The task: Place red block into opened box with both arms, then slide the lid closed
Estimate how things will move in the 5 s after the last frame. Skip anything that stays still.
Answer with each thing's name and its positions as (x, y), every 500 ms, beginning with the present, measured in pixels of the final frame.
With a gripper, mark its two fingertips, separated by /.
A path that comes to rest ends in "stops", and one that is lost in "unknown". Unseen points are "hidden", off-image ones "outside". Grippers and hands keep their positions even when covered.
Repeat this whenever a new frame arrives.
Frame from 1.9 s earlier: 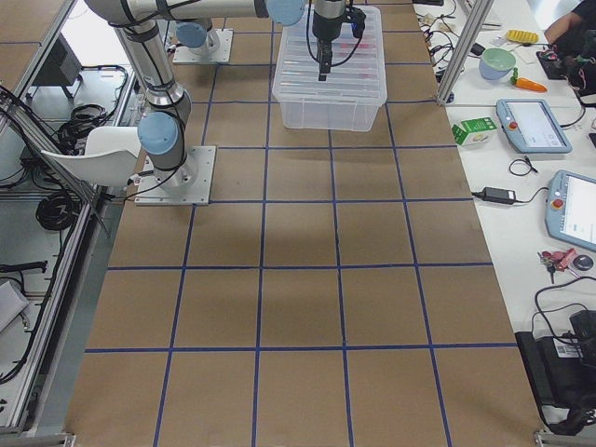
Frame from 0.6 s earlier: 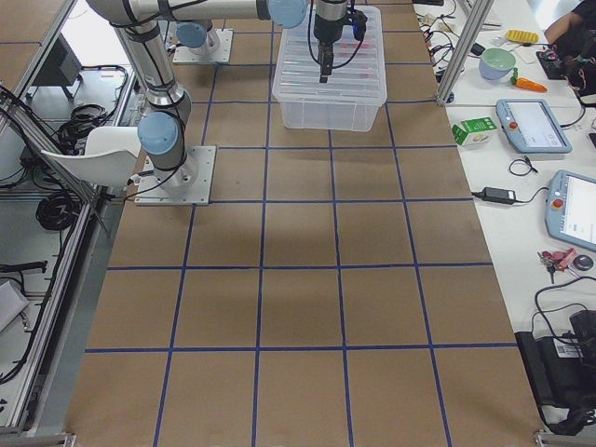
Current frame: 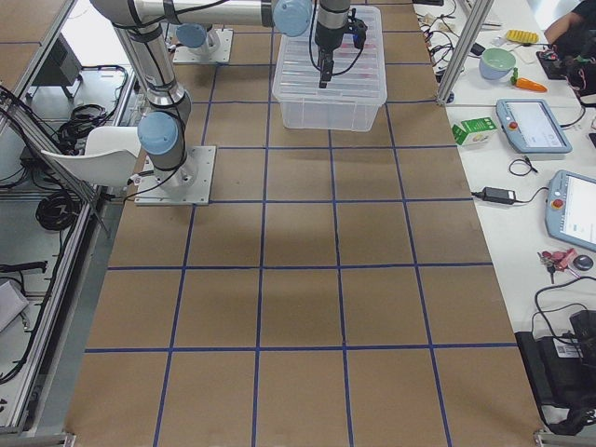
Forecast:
clear plastic box lid: (331, 52) (331, 52) (331, 52) (331, 52) (331, 51) (332, 51) (332, 52) (332, 60) (332, 67) (332, 73) (332, 79)
robot's right gripper: (320, 68)/(322, 88) (323, 81)/(324, 101) (328, 88)/(329, 108) (331, 94)/(332, 114) (331, 97)/(333, 117) (332, 99)/(334, 119) (334, 103)/(337, 122) (337, 110)/(341, 130) (340, 118)/(343, 139) (341, 128)/(345, 149) (341, 136)/(346, 158)

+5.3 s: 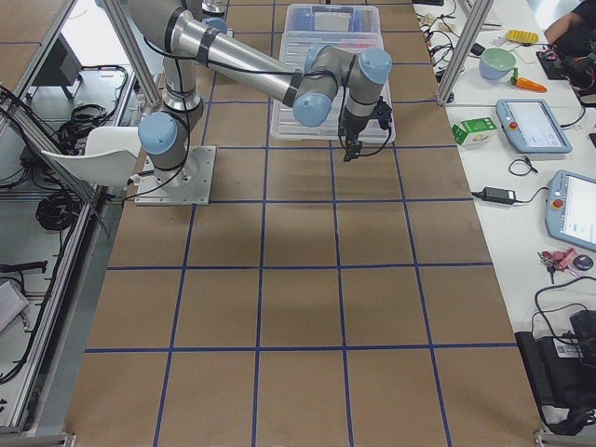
robot's left gripper: outside/(328, 8) (325, 12)/(329, 20) (321, 20)/(324, 26) (323, 19)/(325, 22) (325, 3)/(326, 6) outside (324, 6)/(324, 10) (320, 26)/(320, 30) (317, 38)/(317, 42) (315, 45)/(315, 49) (314, 47)/(314, 51)
robot's right gripper: (341, 140)/(346, 162) (340, 142)/(346, 164) (341, 138)/(347, 160) (345, 112)/(350, 134) (341, 91)/(346, 111) (337, 84)/(342, 103) (325, 69)/(329, 88) (323, 65)/(326, 83) (321, 66)/(324, 84) (320, 67)/(324, 85) (318, 69)/(321, 88)

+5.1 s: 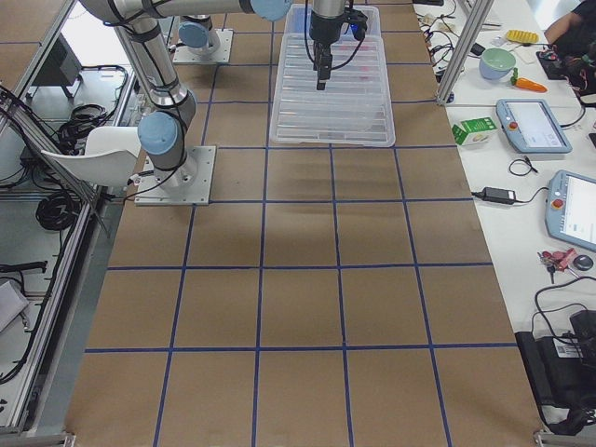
clear plastic box lid: (332, 86) (332, 86) (332, 86) (332, 86) (332, 86) (332, 86) (332, 86) (332, 84) (332, 81) (332, 75) (332, 68)
robot's left gripper: (314, 47)/(314, 52) (316, 43)/(317, 49) (322, 20)/(323, 30) outside/(323, 1) outside stops
robot's right gripper: (318, 71)/(321, 89) (316, 78)/(319, 95) (317, 88)/(320, 107) (318, 106)/(321, 126) (319, 128)/(321, 149) (317, 142)/(319, 163) (320, 148)/(321, 170) (322, 147)/(320, 168) (323, 142)/(321, 163) (323, 136)/(322, 156) (322, 126)/(322, 145)

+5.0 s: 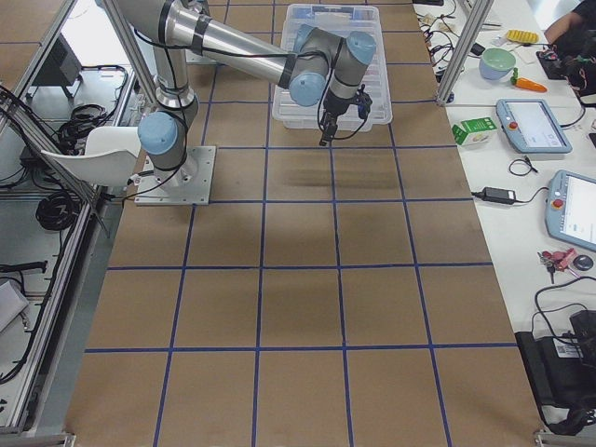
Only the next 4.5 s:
clear plastic box lid: (332, 68) (331, 63) (331, 58) (330, 54) stops
robot's right gripper: (322, 126)/(322, 145) (321, 115)/(320, 133) (320, 111)/(320, 128) (320, 109)/(319, 127) (319, 107)/(319, 125) (319, 106)/(319, 124) (323, 93)/(323, 111) (315, 67)/(315, 85) stops

